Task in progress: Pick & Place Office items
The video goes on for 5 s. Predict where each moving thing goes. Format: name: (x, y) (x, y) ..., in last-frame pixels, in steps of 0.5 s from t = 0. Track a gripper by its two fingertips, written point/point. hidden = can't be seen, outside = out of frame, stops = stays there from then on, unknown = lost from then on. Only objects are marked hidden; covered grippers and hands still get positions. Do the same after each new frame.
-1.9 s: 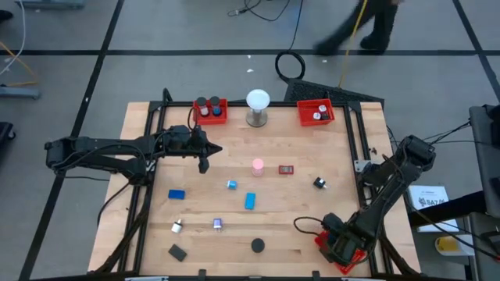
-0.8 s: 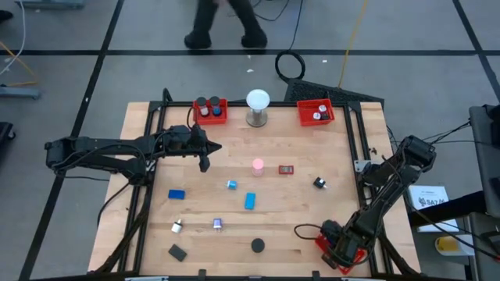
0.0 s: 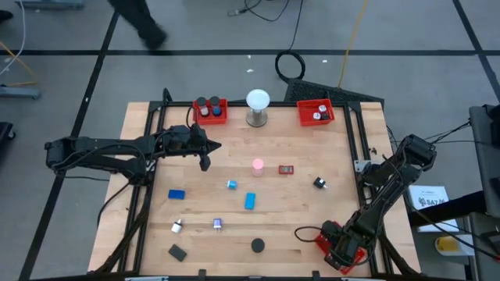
robot's left gripper: (222, 145)/(222, 145) (221, 144)/(222, 144) (221, 144)/(222, 144) (223, 144)/(223, 144) (225, 145)/(225, 145) (220, 144)/(220, 144) (225, 139)/(225, 140) (218, 150)/(219, 150) (211, 157)/(211, 157) (207, 166)/(207, 166) (205, 165)/(205, 165)
robot's right gripper: (338, 254)/(339, 253) (333, 248)/(333, 247) (333, 247)/(334, 246) (322, 213)/(322, 213) (301, 168)/(301, 168) (291, 153)/(291, 153) stops

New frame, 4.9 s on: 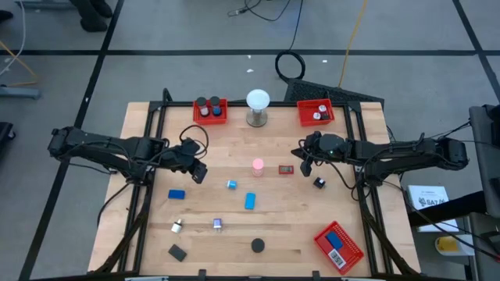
robot's left gripper: (207, 166)/(207, 166) (202, 166)/(202, 167) (202, 179)/(202, 179) (193, 193)/(193, 194) (191, 206)/(191, 207) (184, 215)/(188, 219) (175, 225)/(185, 230) (168, 228)/(179, 234) (168, 230)/(179, 236) (170, 227)/(181, 232) (174, 229)/(184, 234)

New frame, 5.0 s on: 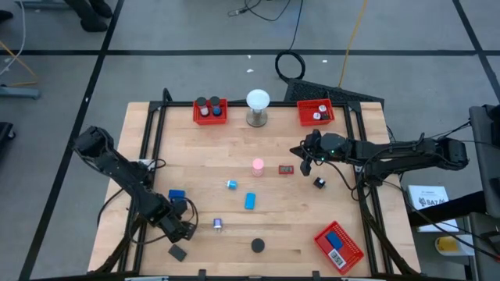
small white bottle with black cap: hidden hidden hidden (232, 159) (241, 160) (241, 161) (241, 162) (242, 161) (247, 152) (252, 144) hidden
robot's left gripper: (174, 229)/(184, 234) (182, 221)/(187, 224) (198, 187)/(202, 191) (233, 159)/(236, 165) (244, 159)/(245, 166) (244, 160)/(245, 166) (243, 161)/(244, 167) (244, 160)/(245, 167) (240, 152)/(242, 162) (230, 146)/(235, 154) (233, 146)/(233, 146)
robot's right gripper: (290, 149)/(290, 149) (290, 149)/(290, 149) (290, 150)/(290, 150) (287, 155)/(287, 155) (272, 158)/(273, 153) (249, 161)/(249, 153) (246, 163)/(245, 159) (243, 160)/(243, 159) (244, 154)/(244, 154) (253, 139)/(253, 139) (281, 117)/(282, 117)

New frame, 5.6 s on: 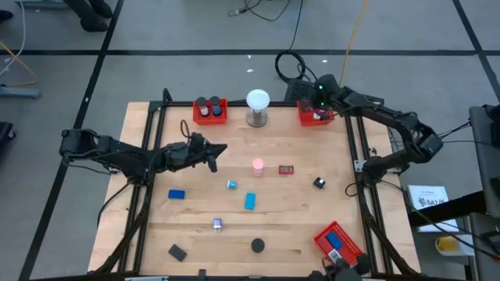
robot's left gripper: (228, 146)/(228, 146) (228, 145)/(228, 145) (228, 145)/(228, 146) (228, 146)/(228, 146) (228, 146)/(228, 146) (227, 145)/(228, 146) (227, 144)/(227, 144) (228, 144)/(228, 144) (228, 146)/(228, 146) (230, 160)/(230, 160) (228, 168)/(228, 168)
robot's right gripper: (311, 99)/(312, 99) (314, 101)/(314, 101) (315, 104)/(316, 104) (316, 104)/(316, 104) (315, 105)/(317, 105) (315, 98)/(320, 97) (303, 114)/(303, 114) (293, 135)/(293, 135) (287, 150)/(287, 150) (284, 162)/(284, 162) (287, 167)/(289, 166)

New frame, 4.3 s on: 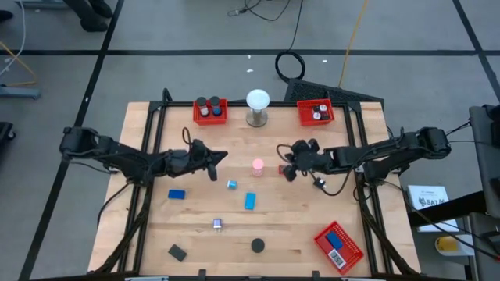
robot's left gripper: (228, 153)/(228, 153) (230, 167)/(230, 167) (223, 166)/(223, 166) (221, 168)/(221, 168) (221, 175)/(221, 175) (218, 176)/(218, 176) (216, 178)/(216, 179) (211, 176)/(211, 176) stops
robot's right gripper: (285, 155)/(285, 155) (287, 167)/(288, 167) (287, 166)/(292, 162) (285, 177)/(293, 170) (281, 191)/(286, 186) (271, 196)/(273, 194) (250, 202)/(255, 201) (245, 198)/(258, 197) (260, 197)/(270, 196) (264, 195)/(277, 195) (270, 191)/(283, 193)

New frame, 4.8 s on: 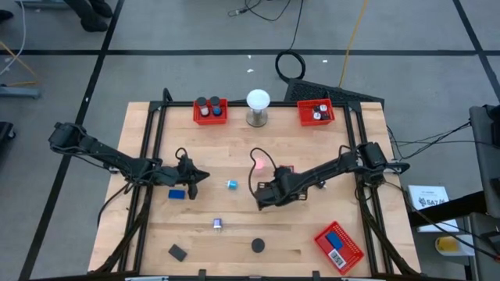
light blue eraser: hidden hidden hidden (254, 187) (254, 178) (253, 169) (253, 161) (250, 162) (251, 175) (256, 186) (260, 191)
robot's left gripper: (210, 175)/(210, 176) (210, 175)/(210, 175) (210, 175)/(210, 175) (223, 164)/(223, 167) (238, 146)/(237, 156) (258, 149)/(257, 160) (258, 153)/(257, 159) (254, 144)/(253, 150) (252, 170)/(255, 177) (268, 185)/(272, 192) (272, 184)/(276, 191)
robot's right gripper: (274, 190)/(288, 191) (275, 192)/(286, 193) (273, 194)/(280, 194) (248, 187)/(253, 182) (252, 163)/(253, 158) (253, 165)/(253, 159) (253, 166)/(253, 160) (262, 166)/(265, 155) (297, 153)/(298, 147) (299, 152)/(300, 152) (300, 152)/(300, 152)

